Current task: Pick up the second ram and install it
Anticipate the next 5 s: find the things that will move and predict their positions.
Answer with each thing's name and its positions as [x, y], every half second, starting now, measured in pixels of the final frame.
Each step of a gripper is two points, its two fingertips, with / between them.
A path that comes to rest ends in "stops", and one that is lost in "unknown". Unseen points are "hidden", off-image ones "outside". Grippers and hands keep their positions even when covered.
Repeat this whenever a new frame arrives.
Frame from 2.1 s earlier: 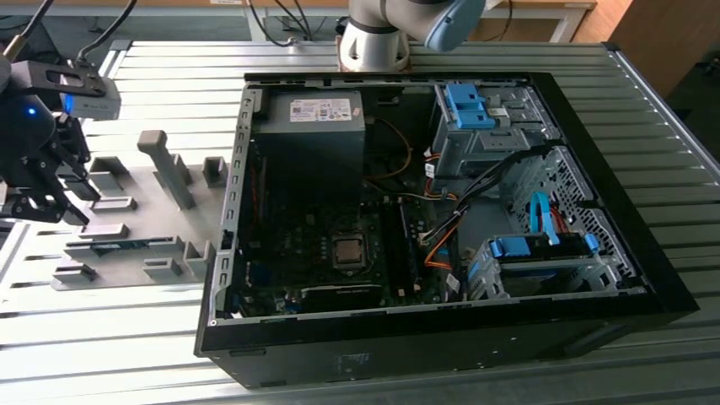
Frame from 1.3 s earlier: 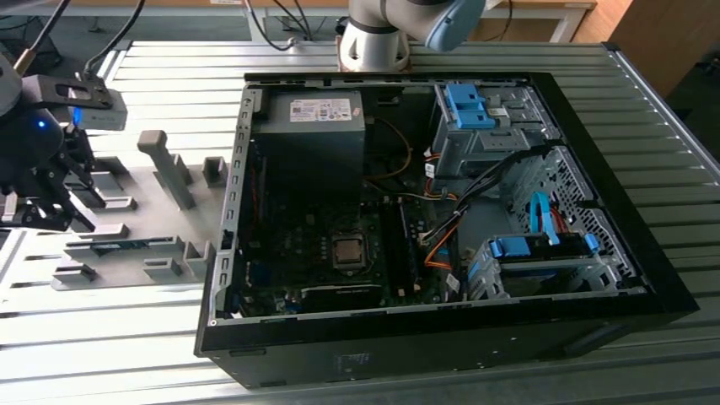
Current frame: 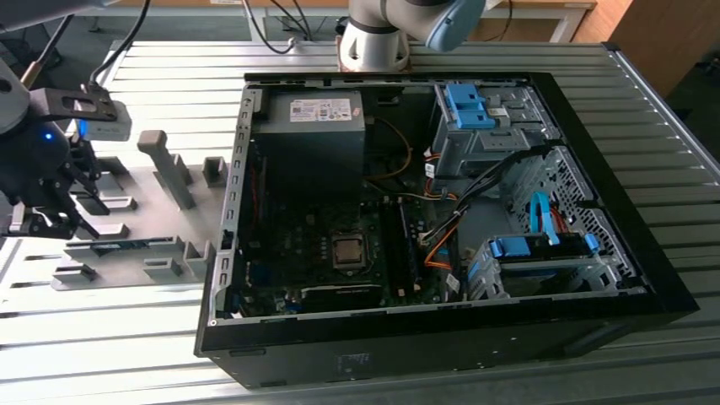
gripper: [103, 217]/[93, 240] [104, 218]/[94, 240] [105, 219]/[96, 242] [106, 220]/[96, 243] [106, 221]/[97, 243] [107, 221]/[97, 243] [107, 222]/[98, 244] [108, 222]/[98, 245] [108, 223]/[99, 245] [110, 225]/[101, 247] [112, 228]/[104, 250]

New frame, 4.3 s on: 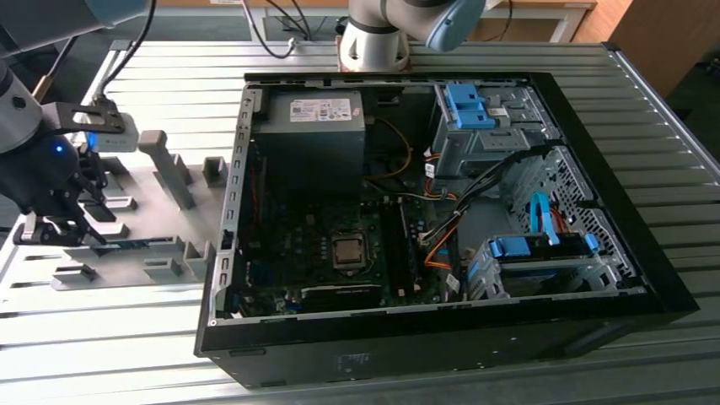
gripper: [109, 224]/[100, 246] [111, 227]/[103, 249] [114, 230]/[105, 251] [116, 232]/[107, 253] [116, 232]/[108, 254] [117, 232]/[108, 254] [119, 235]/[110, 256] [121, 237]/[113, 258] [120, 240]/[115, 256] stops

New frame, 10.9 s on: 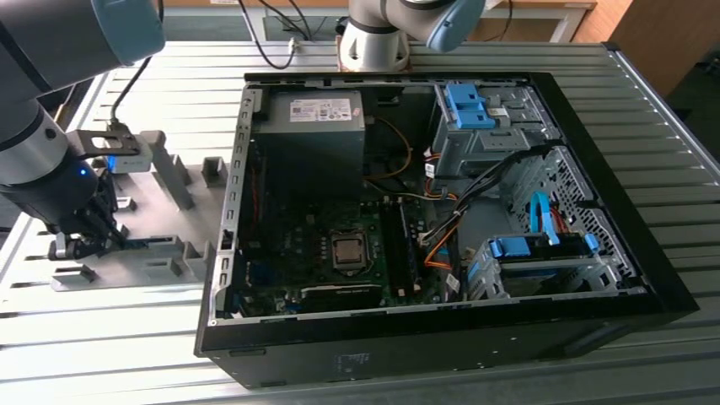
green RAM stick: [119, 245] [118, 244] [117, 243] [116, 242] [114, 240] [112, 238] stops
gripper: [119, 246]/[118, 249] [119, 246]/[118, 249] [118, 245]/[117, 248] [116, 243]/[115, 246] [114, 241]/[113, 244] [112, 239]/[111, 242] stops

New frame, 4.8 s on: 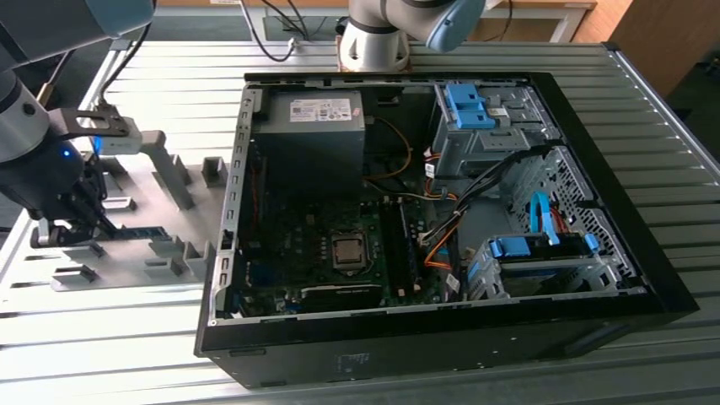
green RAM stick: [109, 235] [108, 234] [107, 233] [106, 231] [104, 230] [103, 228] [102, 227] [100, 225] stops
gripper: [109, 236]/[108, 239] [108, 235]/[107, 238] [107, 234]/[106, 237] [105, 233]/[105, 235] [104, 231]/[103, 234] [103, 230]/[102, 233] [102, 229]/[101, 232] [100, 228]/[99, 230] stops

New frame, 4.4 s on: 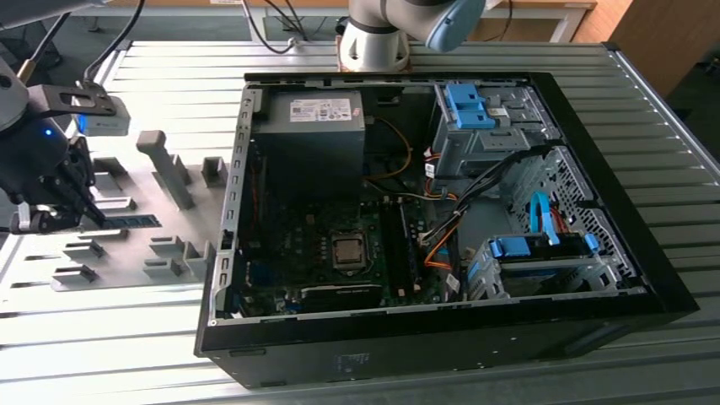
green RAM stick: [99, 223] [98, 222] [97, 221] [96, 219] [95, 218] [94, 217] [93, 215] [92, 214] [91, 212] stops
gripper: [98, 226]/[97, 228] [97, 224]/[96, 227] [96, 223]/[95, 226] [95, 222]/[94, 225] [94, 221]/[93, 224] [92, 220]/[91, 222] [91, 218]/[90, 221] [89, 217]/[88, 219] [88, 215]/[87, 218] stops

